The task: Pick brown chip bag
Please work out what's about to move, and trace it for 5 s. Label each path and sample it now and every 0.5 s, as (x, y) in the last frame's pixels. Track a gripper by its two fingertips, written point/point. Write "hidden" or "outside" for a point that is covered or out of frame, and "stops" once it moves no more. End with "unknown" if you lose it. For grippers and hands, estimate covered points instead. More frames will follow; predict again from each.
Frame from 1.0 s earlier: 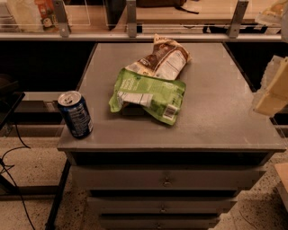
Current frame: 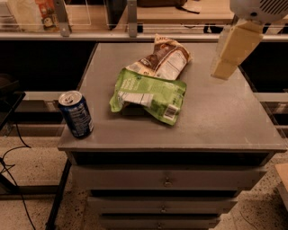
robot gripper: (217, 81)/(216, 0) (197, 76)/(196, 0) (189, 71)/(188, 2) (188, 66)/(184, 5) (190, 63)/(183, 7) (194, 63)/(182, 8) (198, 64)/(180, 10) (201, 65)/(175, 15) (202, 68)/(166, 25) (199, 67)/(159, 31) (193, 70)/(151, 38)

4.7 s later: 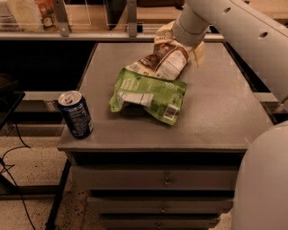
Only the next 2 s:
robot gripper: (198, 67)/(156, 33) (191, 71)/(148, 40) (184, 70)/(150, 45) (178, 67)/(155, 49) (172, 63)/(161, 53)

